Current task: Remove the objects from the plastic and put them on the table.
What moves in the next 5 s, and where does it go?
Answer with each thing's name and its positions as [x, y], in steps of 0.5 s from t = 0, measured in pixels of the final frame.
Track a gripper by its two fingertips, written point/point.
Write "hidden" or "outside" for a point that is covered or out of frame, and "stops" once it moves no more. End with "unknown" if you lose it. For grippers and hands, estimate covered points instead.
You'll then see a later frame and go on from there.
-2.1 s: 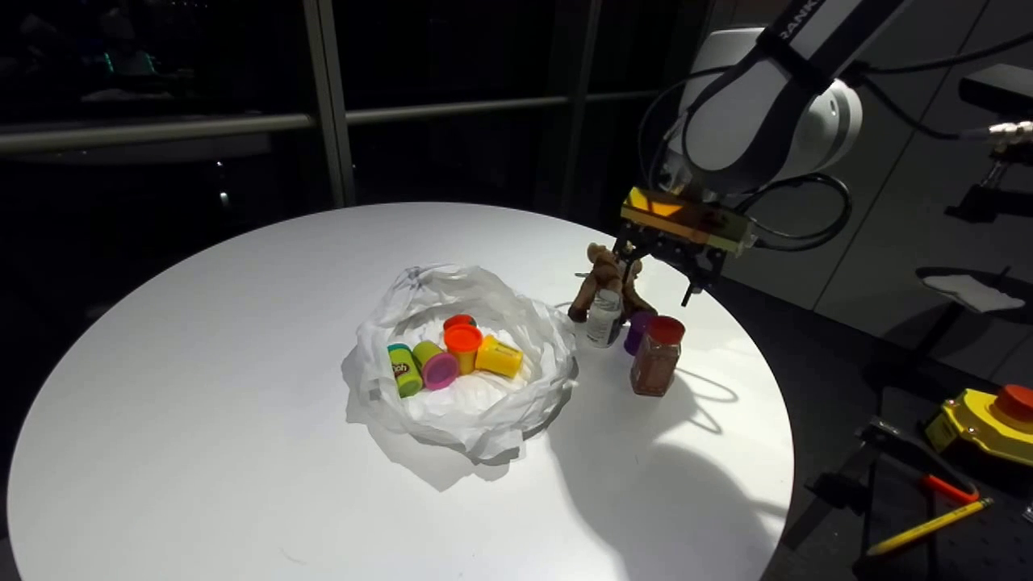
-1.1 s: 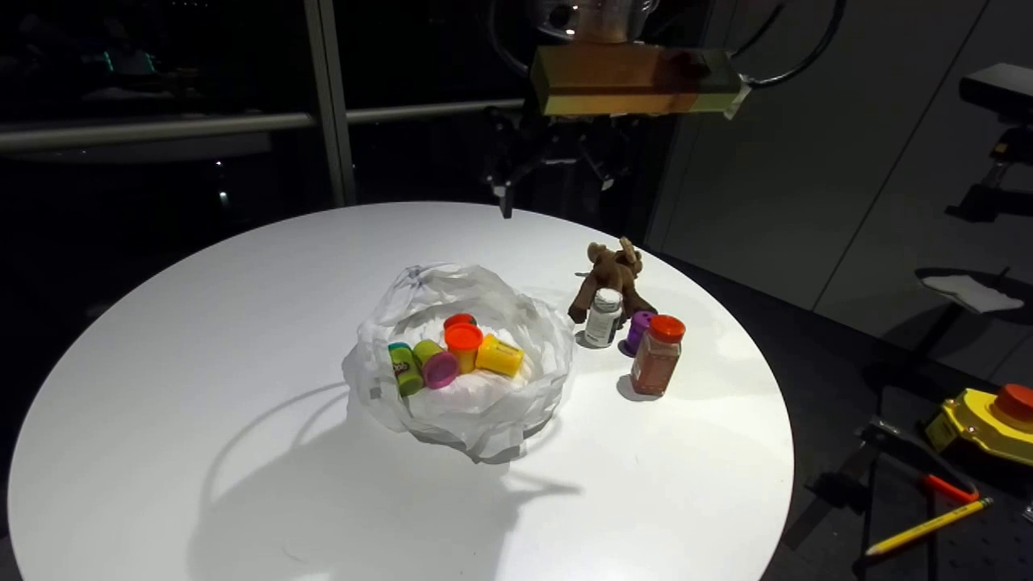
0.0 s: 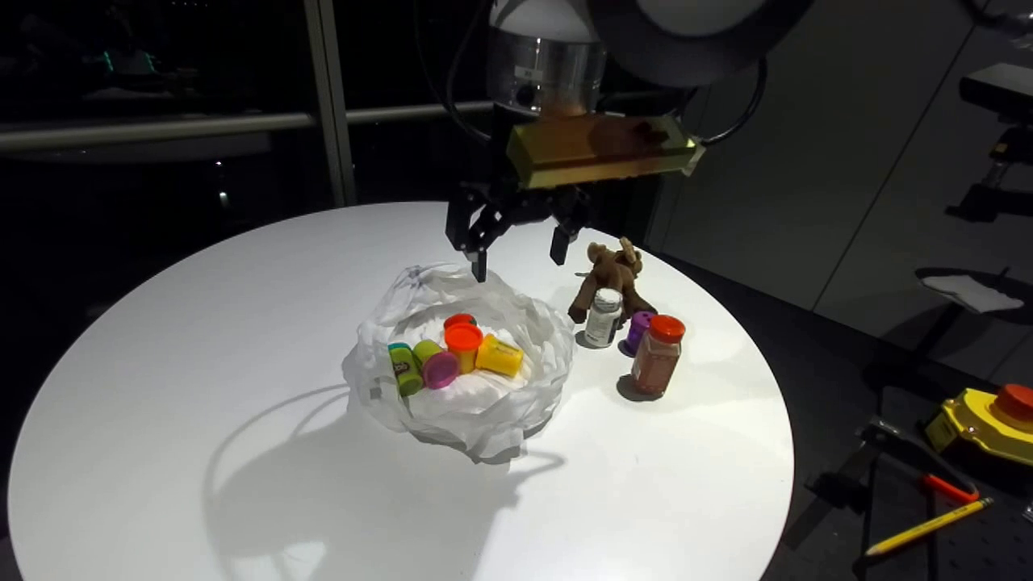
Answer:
yellow play-dough tub: [499, 358] [499, 358] [499, 358] [500, 356] [502, 353] [505, 342] [527, 322] [571, 325] [605, 396] [599, 414] [592, 396]
gripper: [554, 259]/[482, 275] [531, 317]/[472, 341] [519, 334]/[466, 364] [519, 337]/[472, 371] [508, 343]/[482, 363] [510, 329]/[486, 348] [532, 312]/[504, 327] [576, 315]/[543, 326] [615, 394]/[580, 407] [614, 398]/[580, 410] [609, 354]/[554, 370]

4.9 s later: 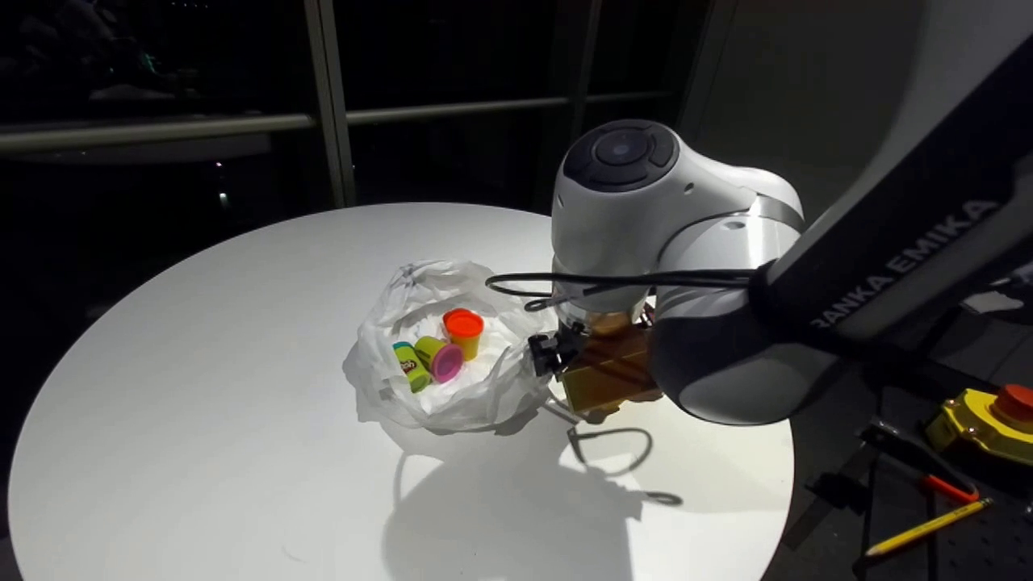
gripper: [610, 361]/[559, 376] [585, 300]/[517, 312] [555, 275]/[487, 292] [517, 301]/[452, 315] [499, 312]/[438, 320] [489, 323]/[434, 332] [479, 322]/[458, 324] [479, 301]/[478, 301] [500, 308]/[467, 308] [507, 303]/[447, 302] [497, 304]/[440, 303]

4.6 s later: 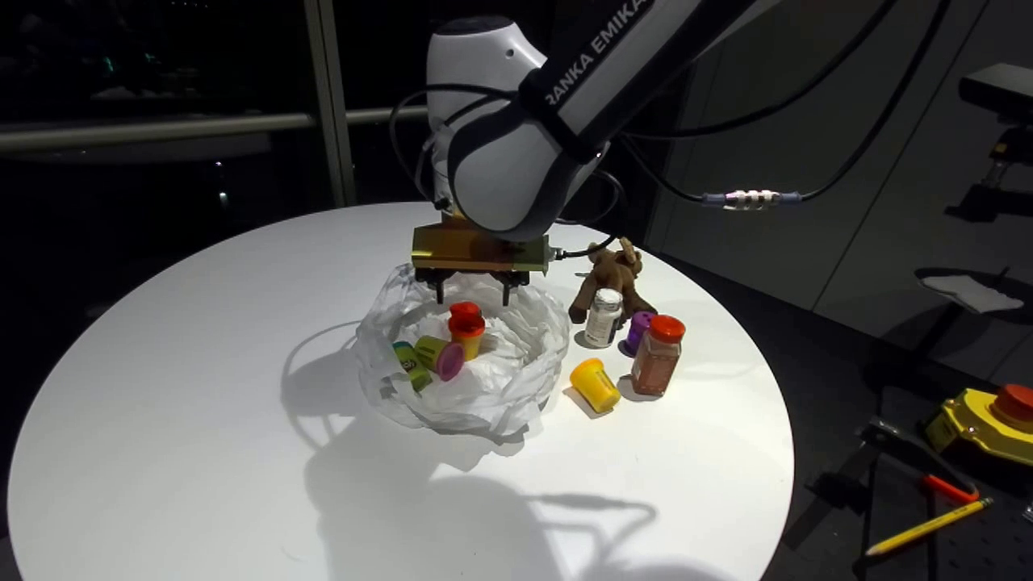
red toy strawberry: [463, 316] [463, 317] [463, 317] [466, 319] [483, 323] [512, 342] [595, 420] [646, 471] [633, 464] [619, 457] [628, 462]
gripper: [504, 301]/[444, 300] [497, 306]/[441, 305] [489, 317]/[446, 317] [480, 318]/[448, 317] [483, 292]/[448, 289] [527, 342]/[485, 345] [652, 449]/[604, 465] [649, 457]/[604, 471] [621, 433]/[558, 446] [556, 343]/[477, 344] [514, 301]/[441, 294]

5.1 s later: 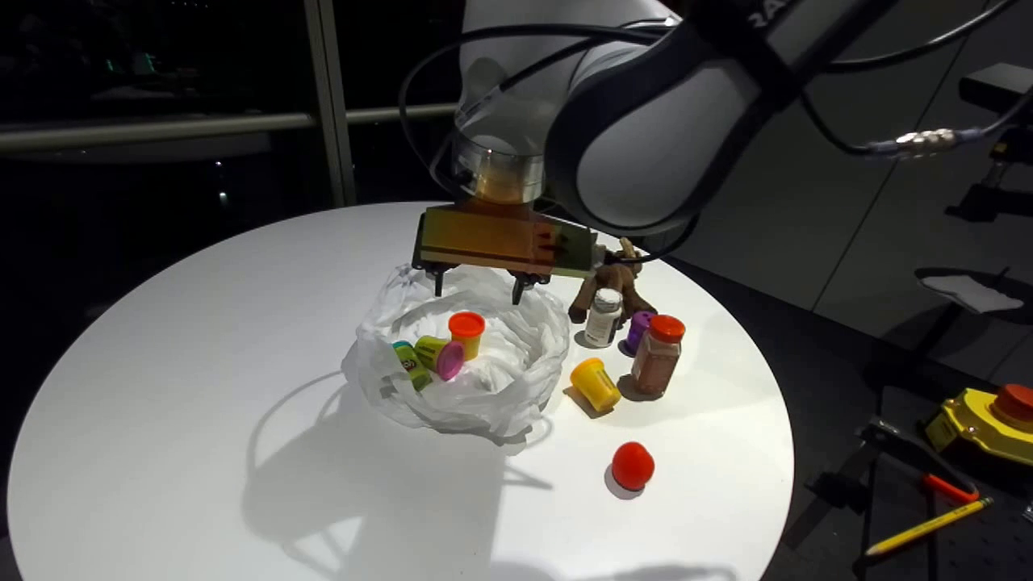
gripper: [512, 299]/[441, 292] [505, 300]/[442, 297] [499, 318]/[440, 315] [495, 325]/[436, 322] [491, 327]/[439, 324] [475, 334]/[457, 333] [479, 311]/[479, 311] [494, 312]/[469, 310] [514, 316]/[452, 313] [506, 320]/[442, 316] [495, 341]/[433, 337]

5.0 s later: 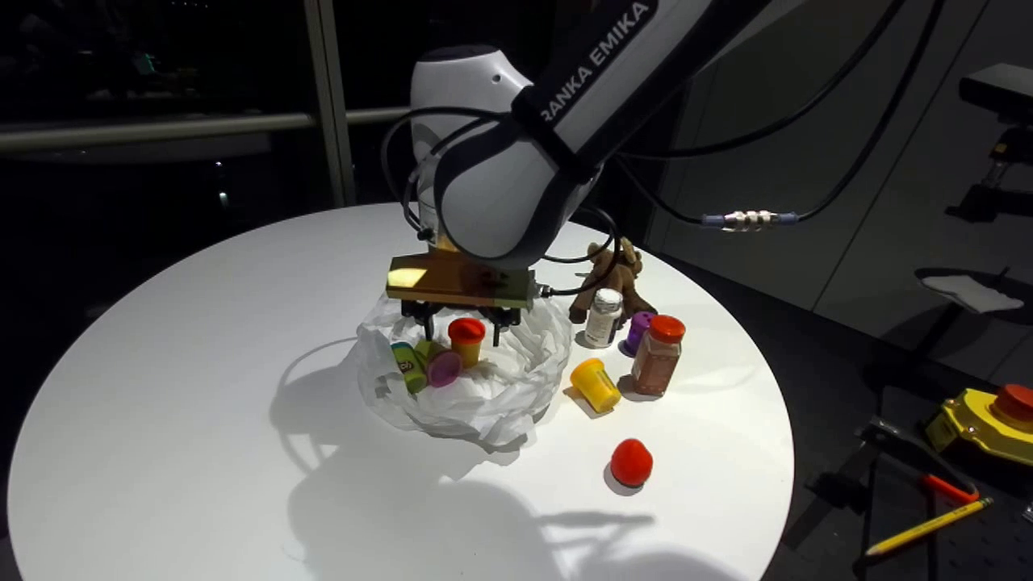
play-dough tub with orange lid: [467, 342] [460, 339] [462, 323] [483, 364] [509, 428] [521, 469] stops
gripper: [495, 341]/[433, 337] [475, 341]/[439, 338] [477, 325]/[439, 321] [502, 362]/[452, 362] [532, 436]/[478, 442] [546, 484]/[498, 488] [545, 451]/[463, 455] [510, 342]/[428, 345] [493, 337]/[426, 361] [482, 320]/[429, 352] [478, 318]/[429, 352]

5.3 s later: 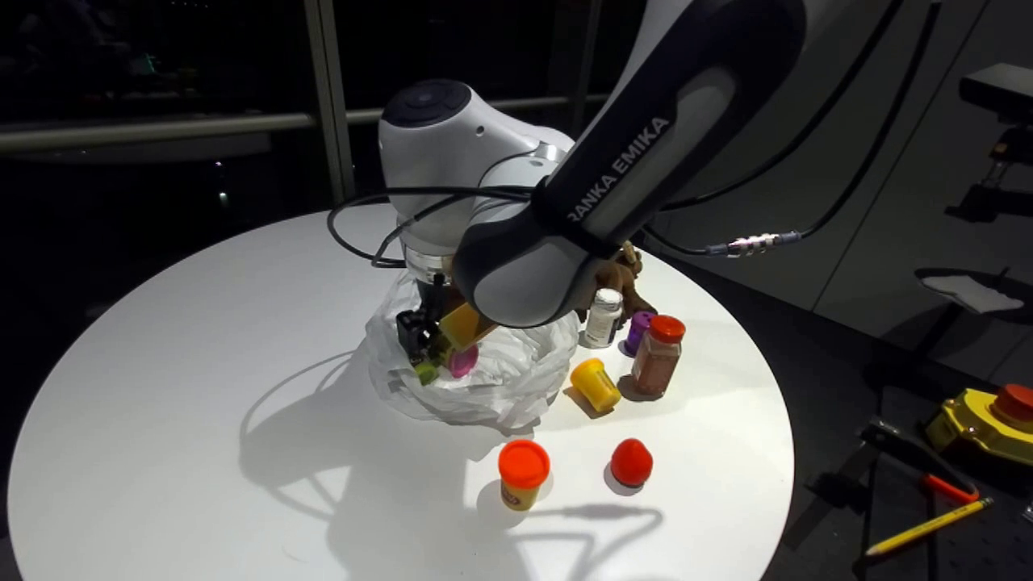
play-dough tub with magenta lid: [457, 355] [468, 353] [470, 341] [456, 348] [444, 454] [441, 489] stops
gripper: [479, 320]/[432, 354] [470, 343]/[449, 360] [471, 329]/[450, 345] [464, 301]/[436, 316] [454, 440]/[418, 465] [453, 455]/[404, 478] [460, 348]/[380, 364] [501, 283]/[433, 290] [520, 296]/[458, 306] [498, 318]/[436, 335] [482, 328]/[419, 352]

